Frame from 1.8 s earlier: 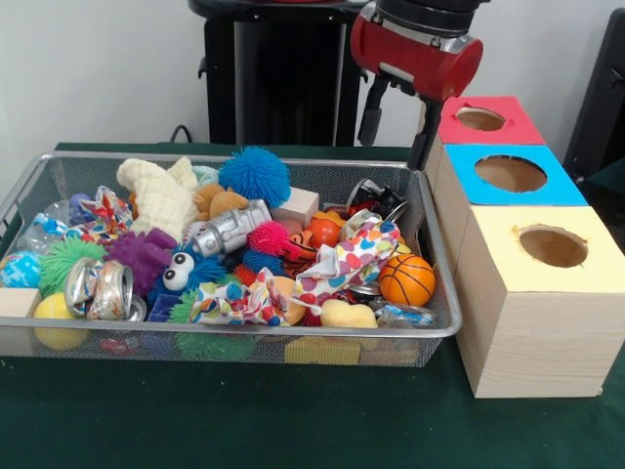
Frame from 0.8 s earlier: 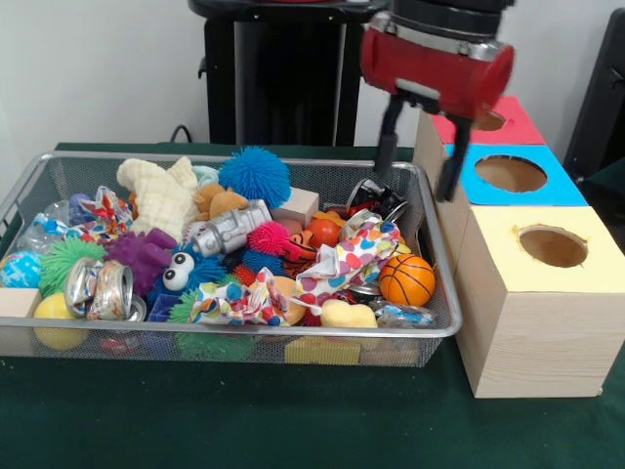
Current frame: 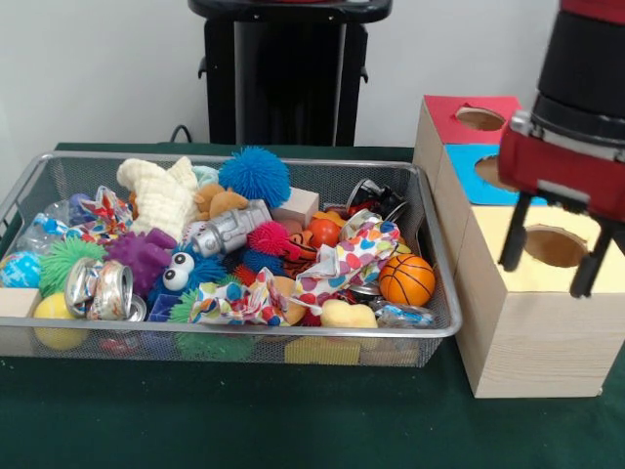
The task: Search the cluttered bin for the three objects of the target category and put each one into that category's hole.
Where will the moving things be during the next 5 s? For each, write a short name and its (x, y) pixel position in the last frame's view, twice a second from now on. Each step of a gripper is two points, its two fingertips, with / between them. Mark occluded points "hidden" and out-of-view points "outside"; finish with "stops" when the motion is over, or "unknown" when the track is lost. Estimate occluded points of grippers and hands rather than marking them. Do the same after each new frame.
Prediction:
gripper: (558, 290)/(507, 271) (566, 336)/(516, 316) (562, 331)/(509, 309) (562, 268)/(505, 243) (518, 204)/(460, 178) (471, 178)/(417, 155) (431, 176)/(385, 154) (400, 173)/(362, 152) (399, 189)/(366, 170) (446, 242)/(411, 225) (469, 289)/(434, 273)

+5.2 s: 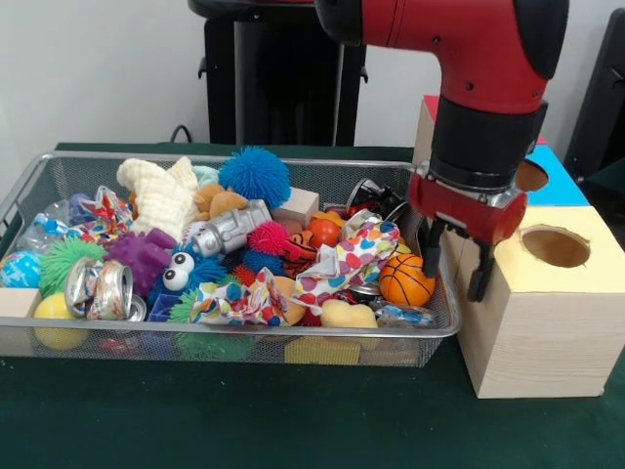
small orange basketball: (407, 280) (406, 282) (405, 283) (405, 283) (404, 282) (402, 281) (402, 279) (403, 279) (402, 276) (403, 276) (397, 267)
crumpled polka-dot paper: (348, 264) (348, 264) (347, 263) (344, 262) (339, 262) stops
gripper: (458, 295)/(425, 278) (445, 296)/(413, 279) (441, 295)/(409, 277) (420, 292)/(389, 273) (401, 302)/(373, 282) (400, 321)/(371, 300) (402, 323)/(374, 302) (404, 328)/(376, 307) (399, 333)/(372, 312) (401, 334)/(373, 312) (399, 328)/(390, 321)

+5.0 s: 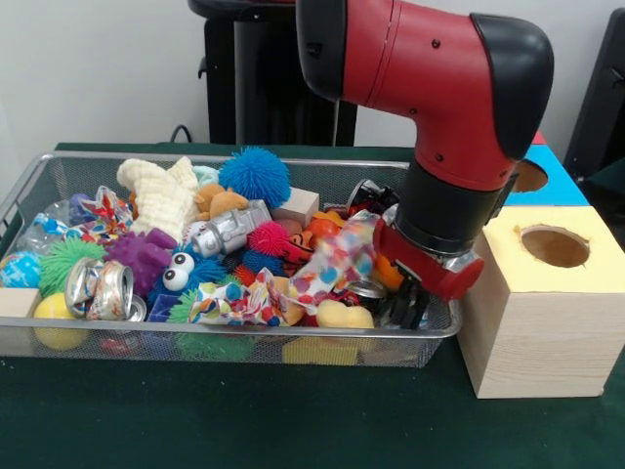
gripper: (399, 328)/(390, 321) (399, 337)/(399, 337) (400, 332)/(400, 332) (415, 313)/(399, 300) (425, 317)/(396, 293) (425, 317)/(396, 293) (424, 314)/(395, 290) (420, 301)/(392, 277) (420, 307)/(391, 284) (417, 316)/(387, 294) (408, 321)/(379, 299)

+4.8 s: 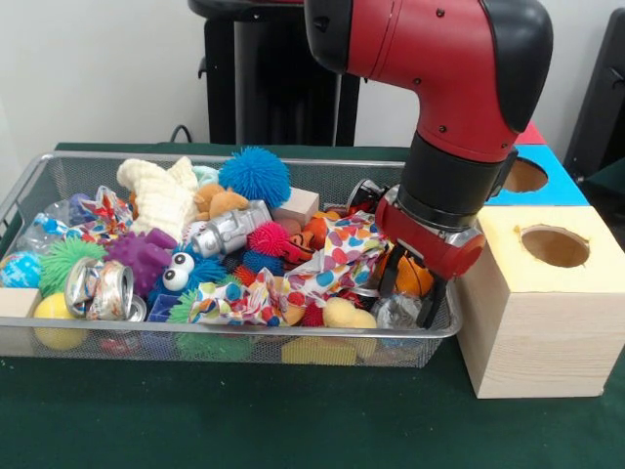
crumpled polka-dot paper: (338, 260) (337, 260) (335, 261) (331, 261) (327, 259) (328, 255) (330, 259) (332, 262) (335, 264) (347, 260) (355, 257)
gripper: (413, 317)/(384, 296) (407, 322)/(378, 300) (403, 317)/(374, 295) (381, 302)/(353, 279) (366, 302)/(341, 280) (382, 305)/(358, 284) (391, 310)/(368, 290) (392, 314)/(372, 295) (397, 308)/(379, 290) (428, 299)/(406, 281) (483, 303)/(457, 287)

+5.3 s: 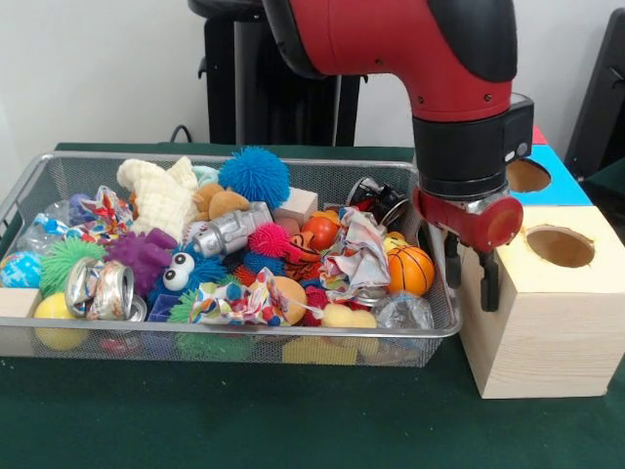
small orange basketball: (407, 271) (407, 271) (407, 271) (407, 271) (407, 271) (407, 271) (407, 271) (406, 268) (403, 262) (390, 245) (404, 260)
crumpled polka-dot paper: (355, 257) (355, 257) (355, 257) (355, 257) (355, 257) (355, 257) (355, 257) (354, 257) (353, 256) (349, 243) (328, 247)
gripper: (477, 304)/(450, 288) (471, 292)/(442, 276) (454, 275)/(425, 259) (460, 254)/(435, 236) (463, 248)/(442, 230) (436, 255)/(418, 236) (438, 266)/(425, 247) (435, 304)/(424, 284) (432, 311)/(420, 288) (395, 285)/(388, 262) (337, 285)/(337, 264)

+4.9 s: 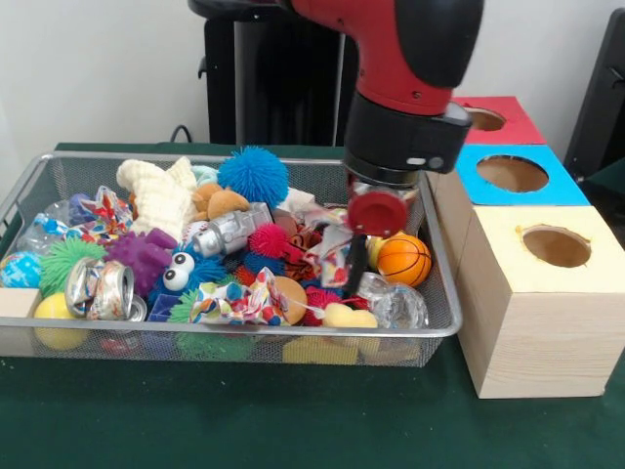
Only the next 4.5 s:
small orange basketball: (404, 260) (404, 260) (404, 260) (404, 260) (403, 262) (401, 260) (393, 257) (375, 253) (404, 264) (402, 257)
crumpled polka-dot paper: (331, 245) (315, 255) (318, 256) (332, 251) (354, 252) (358, 252) (357, 250) (343, 234) (318, 239) (305, 246)
gripper: (357, 281)/(354, 259) (299, 294)/(304, 275) (329, 309)/(336, 289) (361, 301)/(368, 279) (410, 294)/(412, 272) (429, 301)/(426, 279) (427, 305)/(418, 284) (402, 292)/(389, 272) (346, 298)/(335, 277) (316, 317)/(307, 295)

